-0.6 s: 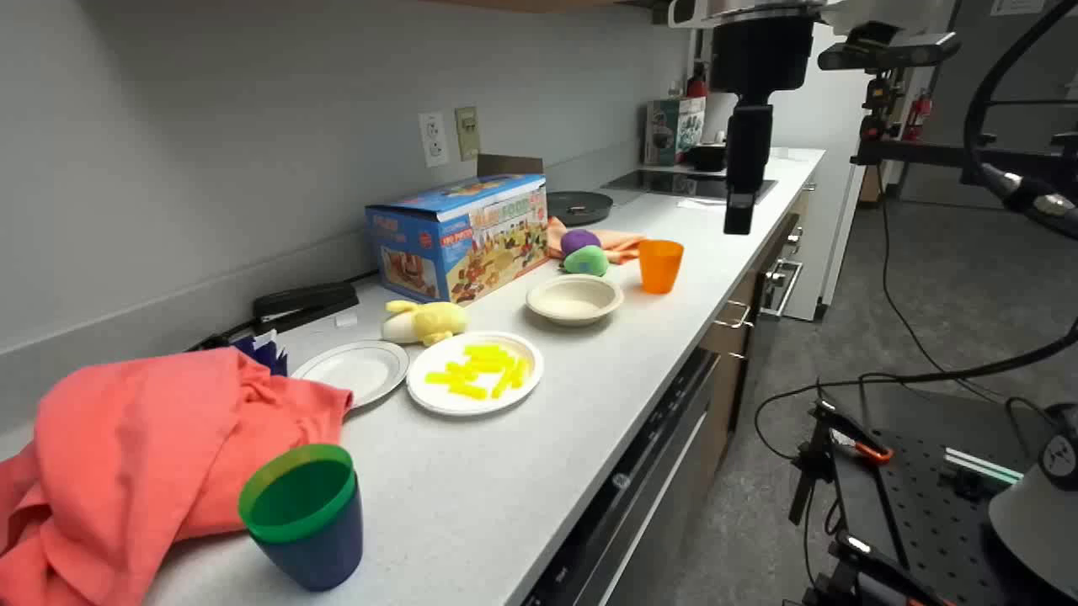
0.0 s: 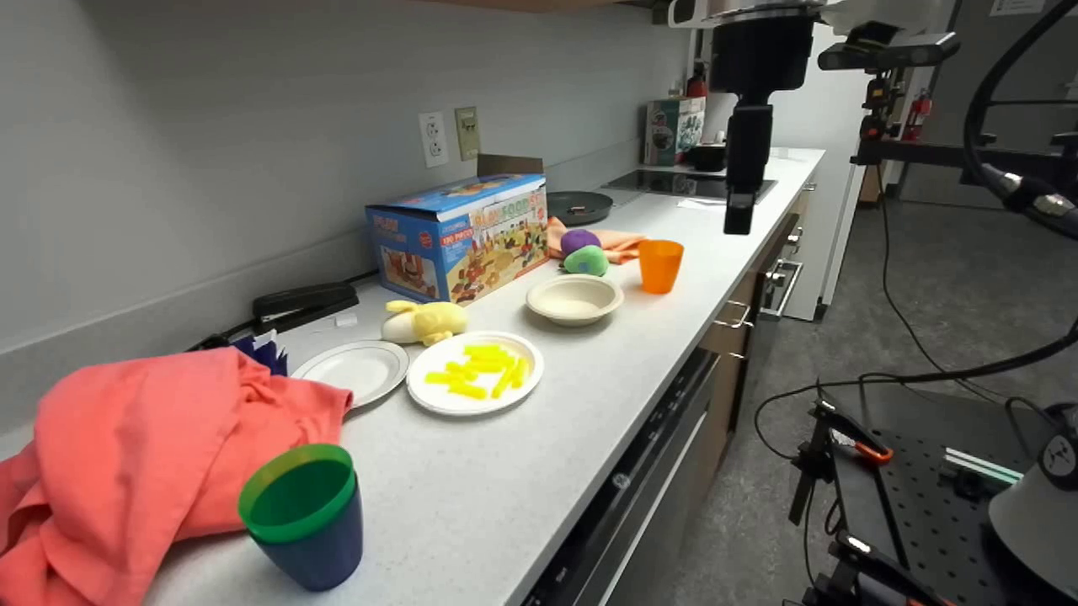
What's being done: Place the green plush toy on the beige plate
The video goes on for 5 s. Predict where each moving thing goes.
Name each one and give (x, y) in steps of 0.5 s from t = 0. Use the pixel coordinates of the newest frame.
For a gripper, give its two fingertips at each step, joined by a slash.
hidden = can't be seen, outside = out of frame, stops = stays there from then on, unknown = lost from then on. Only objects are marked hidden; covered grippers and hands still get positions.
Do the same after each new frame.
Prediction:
gripper: (736, 207)/(735, 231) (736, 207)/(735, 231) (736, 208)/(735, 231) (710, 220)/(696, 242) (657, 215)/(624, 233) (640, 211)/(601, 227) (644, 216)/(606, 234) (642, 220)/(606, 236) (619, 221)/(579, 234) (612, 237)/(572, 248) (607, 250)/(570, 260)

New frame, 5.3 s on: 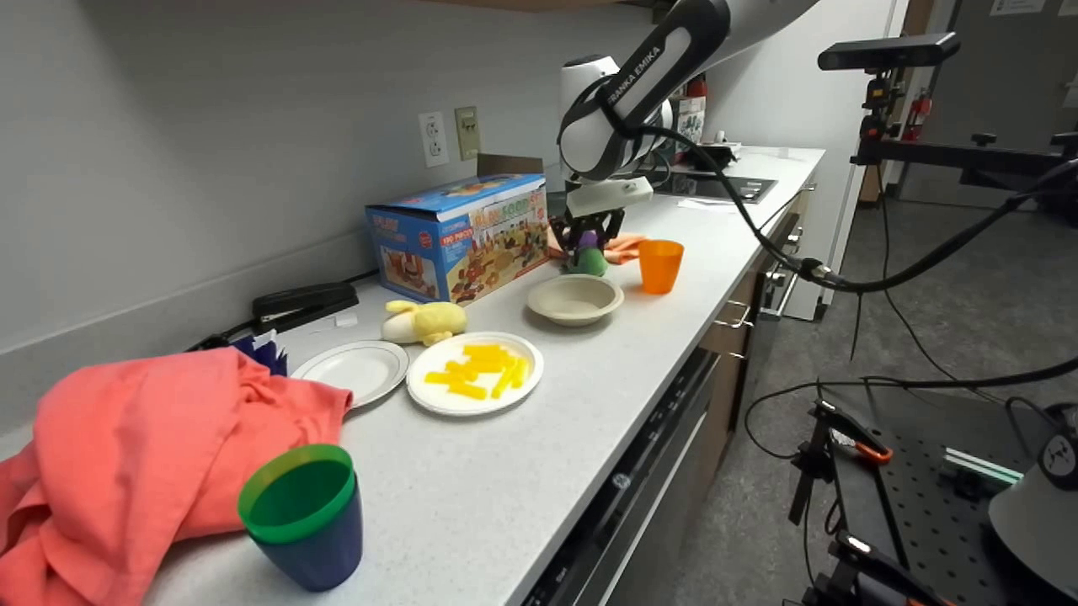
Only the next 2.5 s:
green plush toy: (588, 263) (577, 259) (566, 255) (566, 269) (574, 288) (574, 297)
gripper: (599, 256)/(576, 262) (571, 243)/(563, 244) (553, 227)/(545, 228) (570, 267)/(563, 269) (577, 285)/(570, 288) (589, 266)/(560, 279)

